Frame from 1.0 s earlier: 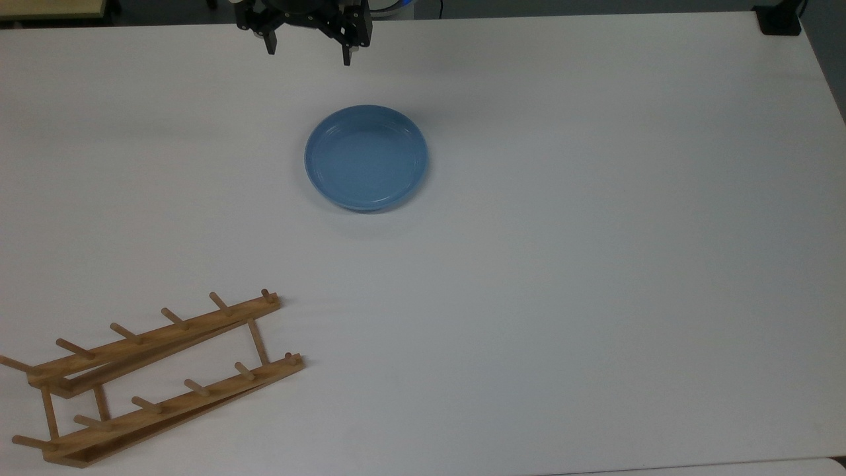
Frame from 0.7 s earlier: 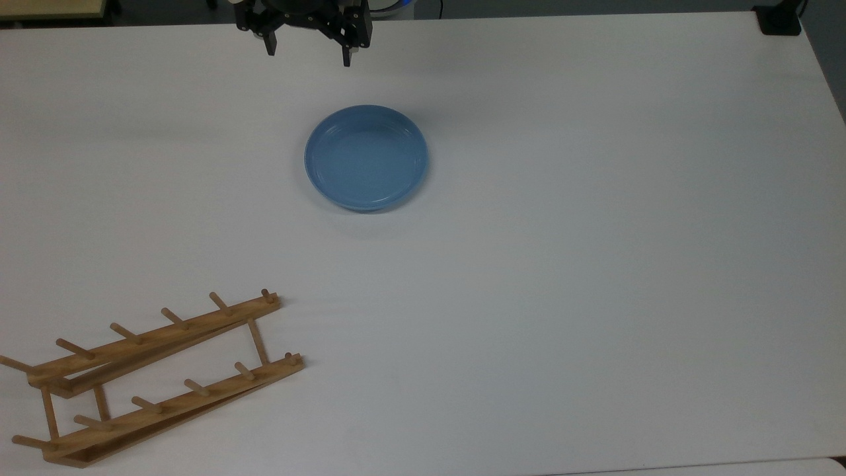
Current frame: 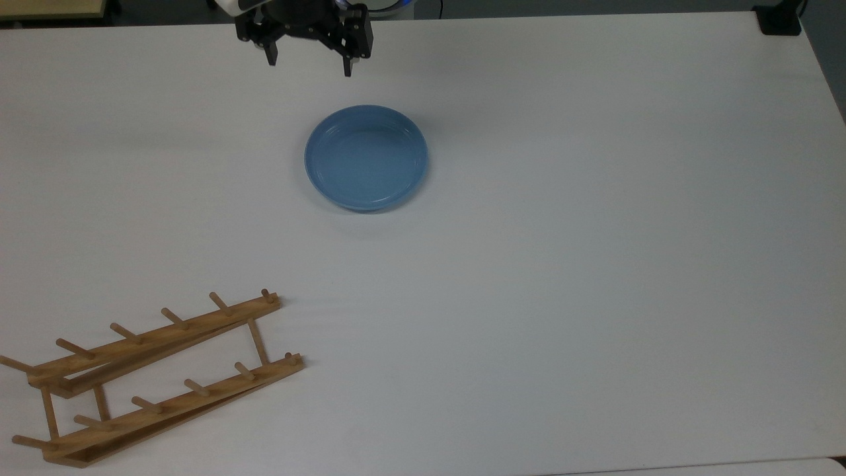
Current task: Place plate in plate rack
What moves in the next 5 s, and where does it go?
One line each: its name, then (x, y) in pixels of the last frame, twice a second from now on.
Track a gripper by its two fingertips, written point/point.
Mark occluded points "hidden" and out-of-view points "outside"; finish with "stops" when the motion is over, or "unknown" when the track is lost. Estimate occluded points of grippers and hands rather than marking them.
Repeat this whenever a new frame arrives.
blue plate: (366, 157) (366, 157) (366, 157) (366, 157) (373, 159) (372, 174) (335, 206) (225, 276) (79, 288) (9, 297) (0, 315)
gripper: (277, 59)/(346, 69) (277, 113)/(342, 119) (249, 168)/(304, 156) (292, 185)/(332, 171) (319, 187)/(334, 182) (322, 185)/(327, 183) (272, 205)/(275, 204) (145, 240)/(150, 241) (5, 219)/(10, 221) outside outside

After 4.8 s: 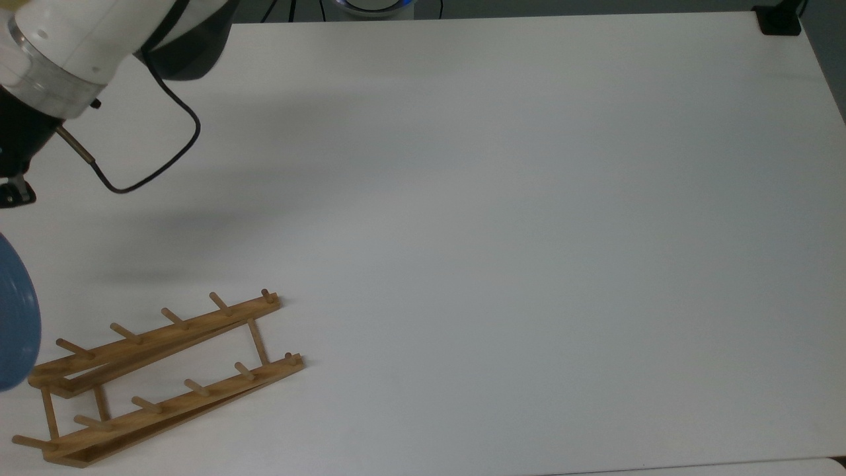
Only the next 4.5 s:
blue plate: (0, 307) (0, 331) (5, 348) (12, 361) (22, 376) (30, 390) stops
gripper: outside outside outside outside outside outside (23, 284)/(62, 327) (194, 229)/(248, 273) (269, 102)/(340, 112) (267, 50)/(339, 53)

